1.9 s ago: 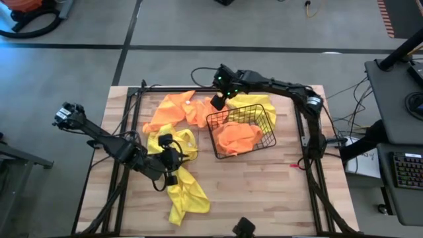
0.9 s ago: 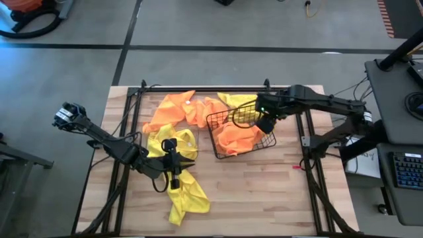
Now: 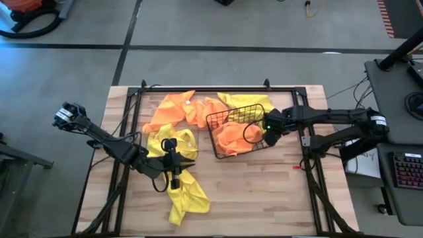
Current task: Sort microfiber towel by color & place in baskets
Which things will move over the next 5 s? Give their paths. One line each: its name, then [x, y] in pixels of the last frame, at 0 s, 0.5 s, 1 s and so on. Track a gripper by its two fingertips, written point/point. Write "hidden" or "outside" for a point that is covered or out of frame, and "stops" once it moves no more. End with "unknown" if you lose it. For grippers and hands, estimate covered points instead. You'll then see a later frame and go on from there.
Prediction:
orange microfiber towel: [206, 111] [206, 111] [206, 111] [206, 111] [206, 111] [206, 111] [206, 111] [206, 111] [206, 111] [206, 109] [204, 101]
robot's left gripper: [195, 162]/[195, 163] [195, 160]/[196, 161] [199, 145]/[199, 147] [199, 114]/[199, 115] [198, 109]/[198, 110] [200, 106]/[201, 108] [195, 98]/[200, 104] [198, 100]/[203, 106] [199, 103]/[202, 106] [201, 99]/[201, 99] [195, 86]/[195, 86]
robot's right gripper: [274, 131]/[278, 128] [269, 143]/[272, 140] [273, 134]/[276, 131] [271, 131]/[273, 129] [267, 130]/[269, 127] [264, 131]/[266, 128] [263, 132]/[265, 129] stops

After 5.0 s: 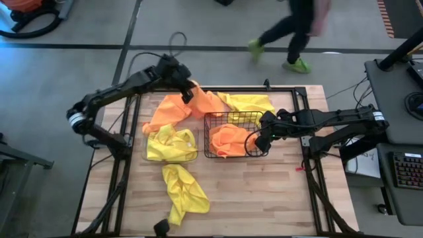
orange microfiber towel: [204, 101] [191, 95] [189, 100] [199, 114] [205, 122] [205, 125] [210, 125] [221, 127] [230, 130] [233, 135] [234, 135]
robot's left gripper: [195, 86]/[195, 86] [184, 72]/[184, 72] [178, 76]/[178, 76] [194, 96]/[194, 96] [200, 102]/[200, 102] [203, 109]/[203, 109] [201, 110]/[201, 113] [187, 101]/[189, 113] [185, 101]/[188, 112] [188, 111]/[191, 121] [192, 130]/[194, 141]
robot's right gripper: [260, 132]/[262, 129] [251, 126]/[253, 123] [235, 121]/[237, 117] [222, 123]/[224, 119] [221, 109]/[227, 101] [204, 124]/[209, 111] [207, 120]/[207, 120] [226, 125]/[226, 125] [245, 119]/[245, 119] [251, 125]/[251, 125] [246, 126]/[247, 126]

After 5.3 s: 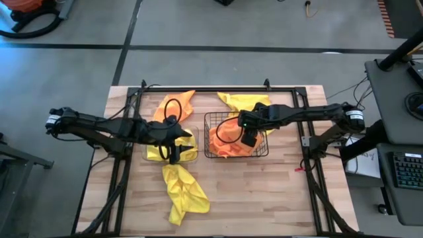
yellow microfiber towel: [184, 194] [184, 194] [184, 194] [184, 194] [184, 194] [185, 194] [184, 190] [180, 172] [176, 155] [174, 144] [176, 145]
robot's left gripper: [192, 136]/[193, 146] [190, 145]/[192, 155] [185, 162]/[186, 173] [175, 190]/[173, 202] [171, 192]/[169, 203] [175, 190]/[173, 199] [176, 192]/[176, 193] [178, 182]/[178, 182] [168, 143]/[168, 143] [169, 140]/[169, 140] [170, 149]/[170, 149]
robot's right gripper: [246, 128]/[249, 123] [244, 127]/[247, 121] [242, 130]/[242, 130] [238, 135]/[241, 130] [234, 149]/[238, 141] [236, 161]/[239, 152] [236, 161]/[239, 152] [237, 162]/[239, 153] [236, 160]/[239, 150] [235, 148]/[239, 139] [218, 142]/[221, 131]

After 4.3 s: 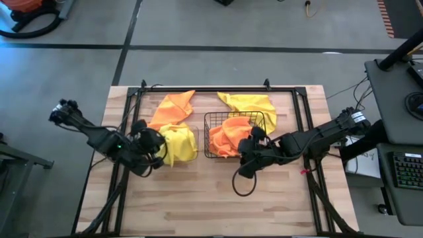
robot's left gripper: [168, 138]/[168, 138] [171, 145]/[171, 145] [171, 145]/[171, 145] [170, 135]/[170, 135] [169, 134]/[169, 134] [165, 133]/[168, 138] [158, 129]/[160, 137] [172, 146]/[172, 147] [171, 143]/[171, 143] [168, 147]/[168, 147] [170, 147]/[170, 147]
robot's right gripper: [236, 155]/[239, 146] [230, 140]/[234, 130] [200, 152]/[201, 142] [188, 150]/[189, 141] [182, 144]/[184, 135] [180, 142]/[183, 134] [181, 142]/[183, 134] [186, 142]/[188, 133] [174, 140]/[176, 132] [169, 138]/[172, 130] [174, 135]/[176, 126]

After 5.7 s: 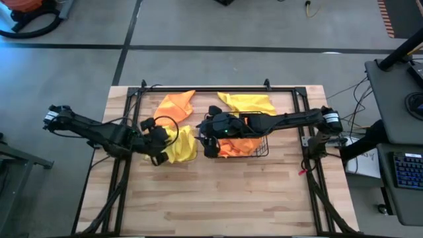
black wire basket: [236, 134] [236, 134] [236, 134] [236, 134] [236, 134] [237, 136] [241, 141] [241, 141] [241, 141] [236, 140] [231, 139]
robot's left gripper: [170, 137]/[171, 140] [168, 135]/[168, 135] [173, 131]/[173, 131] [177, 127]/[177, 127] [177, 127]/[177, 127] [177, 127]/[177, 127] [178, 127]/[178, 127] [205, 150]/[205, 150] [210, 140]/[210, 140] [206, 126]/[206, 126] [210, 125]/[210, 125]
robot's right gripper: [195, 137]/[196, 127] [199, 141]/[200, 132] [227, 111]/[230, 103] [254, 93]/[260, 88] [268, 110]/[276, 105] [264, 112]/[272, 108] [261, 106]/[268, 103] [263, 103]/[269, 99] [260, 127]/[263, 120] [254, 133]/[257, 126] [255, 116]/[262, 110]

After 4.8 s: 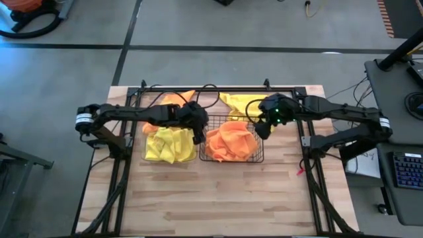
yellow microfiber towel: [251, 110] [251, 110] [251, 110] [251, 110] [251, 110] [254, 95] [239, 99] [226, 132] [211, 133] [200, 134] [189, 135]
robot's left gripper: [207, 124]/[207, 124] [206, 124]/[206, 124] [198, 128]/[198, 128] [192, 133]/[192, 133] [193, 134]/[193, 134] [196, 136]/[196, 136] [201, 131]/[201, 134] [202, 114]/[204, 128] [206, 111]/[211, 124] [206, 118]/[206, 119] [193, 121]/[193, 121]
robot's right gripper: [253, 125]/[258, 118] [260, 106]/[267, 100] [264, 104]/[273, 99] [260, 108]/[268, 104] [262, 106]/[263, 106] [263, 82]/[263, 82] [250, 83]/[250, 83] [229, 113]/[229, 113] [211, 118]/[211, 118] [209, 119]/[209, 118] [212, 121]/[214, 111]

